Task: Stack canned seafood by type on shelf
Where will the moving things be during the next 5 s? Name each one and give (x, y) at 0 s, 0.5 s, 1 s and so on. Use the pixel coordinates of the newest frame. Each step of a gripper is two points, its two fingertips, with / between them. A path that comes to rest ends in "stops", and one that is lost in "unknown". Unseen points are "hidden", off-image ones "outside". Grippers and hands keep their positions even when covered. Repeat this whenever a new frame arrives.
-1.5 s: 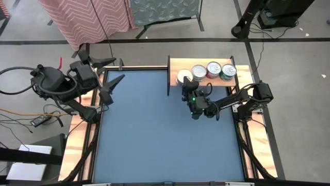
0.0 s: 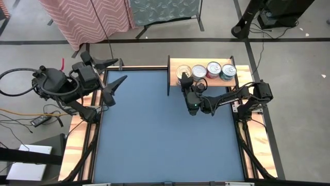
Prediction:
robot's right gripper: (183, 72)/(184, 76) (184, 72)/(186, 76) (183, 77)/(185, 80) (189, 76)/(190, 79) (186, 74)/(188, 77) (185, 74)/(187, 77) (185, 74)/(187, 77) (184, 74)/(187, 78) (186, 73)/(190, 77) (191, 69)/(194, 71) (174, 72)/(174, 72)

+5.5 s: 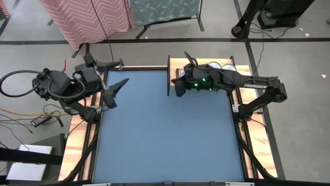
robot's left gripper: (121, 63)/(129, 78) (125, 66)/(133, 82) (126, 67)/(134, 82) (127, 67)/(135, 83) (127, 68)/(136, 83) (128, 68)/(137, 83) (131, 70)/(139, 85) stops
robot's right gripper: (172, 80)/(172, 80) (175, 78)/(175, 78) (179, 73)/(179, 73) (175, 76)/(175, 76) (169, 86)/(169, 86) (177, 82)/(177, 82) (174, 76)/(174, 76) (179, 72)/(179, 72) (181, 71)/(181, 71) (183, 70)/(183, 70) (179, 75)/(179, 75)

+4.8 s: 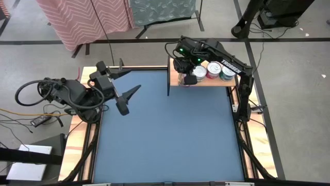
blue and pink can with gold lid: (183, 77) (183, 77) (184, 77) (184, 77) (183, 77) (183, 77) (184, 76) (186, 73) (187, 71) stops
robot's left gripper: (132, 69)/(140, 85) (132, 69)/(140, 84) (132, 69)/(140, 84) (132, 69)/(140, 84) (132, 69)/(140, 84) (132, 68)/(140, 84) (134, 70)/(143, 85) (134, 70)/(143, 85) (150, 80)/(156, 96) (149, 77)/(155, 93) (149, 77)/(155, 94)
robot's right gripper: (179, 73)/(179, 73) (180, 78)/(180, 78) (182, 75)/(182, 75) (184, 71)/(184, 71) (185, 70)/(185, 70) (179, 72)/(178, 72) (183, 76)/(183, 76) (188, 68)/(188, 68) (194, 63)/(195, 59) (193, 76)/(197, 64) (187, 76)/(192, 65)

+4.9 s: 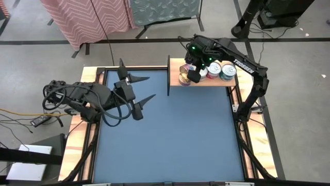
blue and pink can with gold lid: (187, 71) (187, 71) (186, 71) (187, 73) (187, 75) (190, 67) (192, 71) (193, 76) stops
robot's right gripper: (188, 77)/(192, 66) (186, 76)/(191, 65) (185, 75)/(189, 67) (186, 75)/(188, 70) (188, 72)/(191, 67) (188, 69)/(192, 66) (194, 71)/(198, 70) (195, 77)/(197, 79) (196, 80)/(197, 84) (191, 81)/(190, 85) (195, 78)/(193, 82)

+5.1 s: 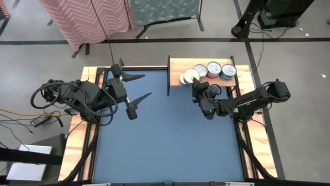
blue and pink can with gold lid: (192, 77) (186, 77) stops
robot's left gripper: (145, 75)/(151, 92) (144, 75)/(151, 92) (145, 76)/(151, 93) (144, 78)/(150, 95) (144, 81)/(150, 98) (144, 81)/(149, 99) stops
robot's right gripper: (194, 78)/(193, 82) (188, 77)/(188, 81) (189, 76)/(188, 81) (188, 74)/(187, 80) (187, 77)/(186, 82) (188, 79)/(187, 84) (186, 78)/(184, 84) (185, 78)/(183, 84) (182, 78)/(180, 84) (186, 76)/(182, 82) (185, 77)/(180, 83)

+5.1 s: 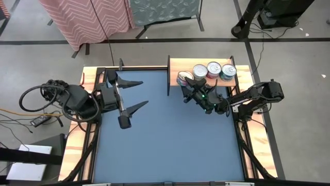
robot's right gripper: (185, 77)/(181, 83) (189, 72)/(184, 78) (184, 78)/(179, 84) (177, 75)/(176, 75) (173, 85)/(173, 85) (183, 79)/(183, 79) (181, 73)/(181, 73) (184, 71)/(184, 71) (185, 71)/(185, 71) (184, 74)/(184, 74) (179, 72)/(179, 72)

